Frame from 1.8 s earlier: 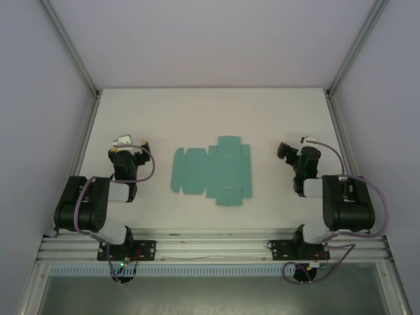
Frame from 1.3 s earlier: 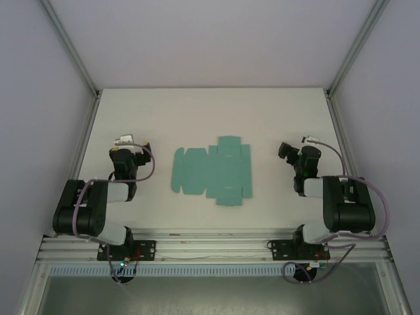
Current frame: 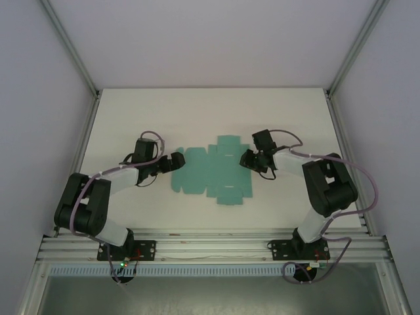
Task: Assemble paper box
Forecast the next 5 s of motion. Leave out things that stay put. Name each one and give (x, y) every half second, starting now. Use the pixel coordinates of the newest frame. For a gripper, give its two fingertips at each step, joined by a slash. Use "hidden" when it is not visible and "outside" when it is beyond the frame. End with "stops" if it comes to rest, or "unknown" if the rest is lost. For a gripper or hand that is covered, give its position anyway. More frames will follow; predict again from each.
teal paper box: (214, 170) (213, 165) (213, 154) (212, 139) (211, 127) (208, 127) (207, 127) (208, 129) (209, 150) (208, 172) (207, 177)
robot's left gripper: (168, 164)/(185, 160) (182, 164)/(191, 160) (190, 158)/(190, 158) (189, 142)/(190, 141) (180, 130)/(180, 131) (178, 133)/(178, 133) (177, 134)/(177, 134) (176, 134)/(177, 134) (150, 154)/(168, 148) (154, 161)/(172, 154) (179, 138)/(193, 133)
robot's right gripper: (240, 163)/(245, 164) (240, 159)/(245, 160) (238, 159)/(244, 158) (243, 142)/(260, 138) (249, 141)/(255, 139) (248, 139)/(251, 138) (246, 140)/(248, 138) (243, 138)/(243, 138) (236, 149)/(236, 149) (233, 151)/(233, 151) (223, 149)/(223, 149)

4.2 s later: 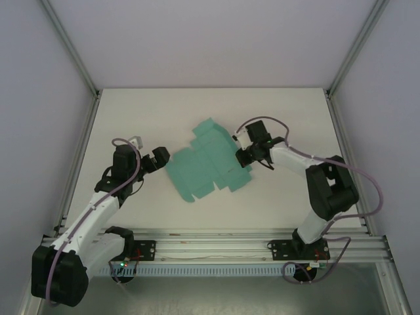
teal paper box: (209, 162) (207, 179) (207, 176) (206, 174) (205, 173) (205, 172) (204, 171) (203, 170) (202, 169) (202, 169) (207, 163)
robot's left gripper: (149, 159)/(168, 152) (162, 152)/(179, 146) (187, 133)/(198, 130) (200, 140)/(207, 137) (206, 140)/(209, 138) (177, 146)/(196, 142) (150, 165)/(170, 159) (170, 158)/(185, 157) (185, 159)/(191, 158) (189, 157)/(190, 157) (162, 152)/(180, 150)
robot's right gripper: (236, 155)/(236, 155) (228, 155)/(228, 155) (223, 149)/(223, 149) (222, 147)/(222, 147) (224, 147)/(224, 147) (223, 146)/(223, 146) (224, 146)/(224, 145) (223, 146)/(223, 146) (223, 147)/(223, 147) (223, 147)/(223, 147) (223, 138)/(223, 137)

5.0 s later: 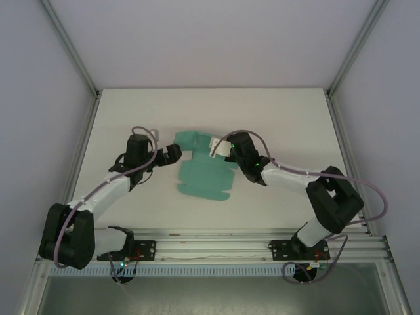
teal paper box: (207, 163) (208, 163) (209, 163) (210, 163) (210, 164) (210, 167) (209, 169) (209, 170) (211, 172) stops
robot's left gripper: (162, 152)/(181, 150) (140, 143)/(160, 135) (162, 144)/(175, 140) (179, 156)/(190, 157) (183, 149)/(194, 153) (192, 151)/(197, 153) (195, 148)/(195, 148) (197, 149)/(198, 149) (201, 151)/(202, 152) stops
robot's right gripper: (224, 138)/(224, 138) (213, 138)/(213, 138) (213, 137)/(212, 136) (214, 138)/(214, 137) (214, 139)/(214, 139) (215, 142)/(215, 142) (217, 143)/(217, 143) (219, 152)/(223, 138) (220, 139)/(235, 123) (207, 141)/(220, 129) (205, 148)/(216, 134)

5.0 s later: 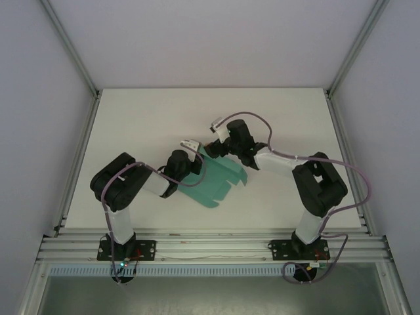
teal paper box: (211, 174) (208, 170) (205, 167) (203, 165) stops
robot's left gripper: (202, 152)/(205, 153) (202, 151)/(203, 151) (190, 143)/(191, 143) (192, 144)/(193, 144) (190, 140)/(191, 140) (184, 145)/(186, 145) (182, 146)/(183, 146) (182, 149)/(183, 149) (183, 147)/(184, 147) (195, 147)/(195, 147) (195, 145)/(196, 145)
robot's right gripper: (205, 148)/(216, 134) (206, 147)/(218, 132) (226, 146)/(241, 132) (226, 151)/(227, 150) (226, 148)/(226, 148) (228, 145)/(232, 142) (225, 137)/(243, 125) (218, 147)/(232, 135) (219, 149)/(229, 136) (219, 154)/(220, 151) (219, 153)/(224, 144)

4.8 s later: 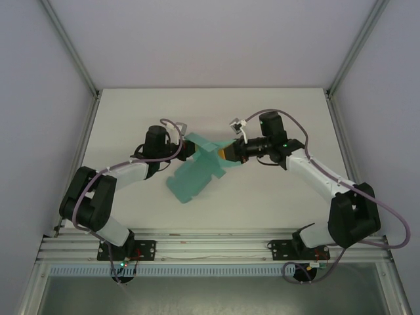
robot's left gripper: (198, 145)/(199, 145) (190, 144)/(191, 144) (186, 146)/(187, 146) (188, 146)/(189, 147) (184, 144)/(185, 144) (182, 145)/(183, 145) (182, 146)/(183, 146) (184, 146)/(185, 146) (184, 146)/(185, 146) stops
robot's right gripper: (218, 154)/(218, 152) (225, 140)/(239, 125) (215, 148)/(230, 133) (211, 141)/(230, 126) (226, 146)/(247, 132) (233, 163)/(254, 152) (220, 153)/(239, 142) (216, 150)/(236, 138) (221, 148)/(242, 134) (240, 150)/(251, 140) (230, 157)/(236, 147)

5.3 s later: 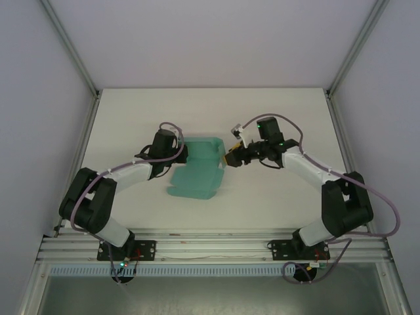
teal paper box: (198, 167) (198, 167) (205, 159) (213, 155) (216, 153) (215, 157) (211, 167) (202, 186) (199, 185) (196, 184) (200, 178)
robot's left gripper: (187, 150)/(188, 150) (187, 150)/(188, 150) (186, 148)/(187, 148) (192, 146)/(193, 146) (195, 145)/(196, 145) (196, 147)/(197, 147) (194, 153)/(195, 153) (194, 169)/(195, 169) (193, 168)/(194, 169) (193, 164)/(194, 165) (196, 151)/(197, 151)
robot's right gripper: (222, 160)/(226, 151) (211, 160)/(216, 153) (215, 145)/(217, 144) (222, 138)/(223, 138) (226, 136)/(226, 136) (222, 139)/(235, 137) (220, 141)/(243, 133) (247, 149)/(271, 146) (252, 152)/(276, 150) (254, 152)/(278, 151) (246, 156)/(268, 153)

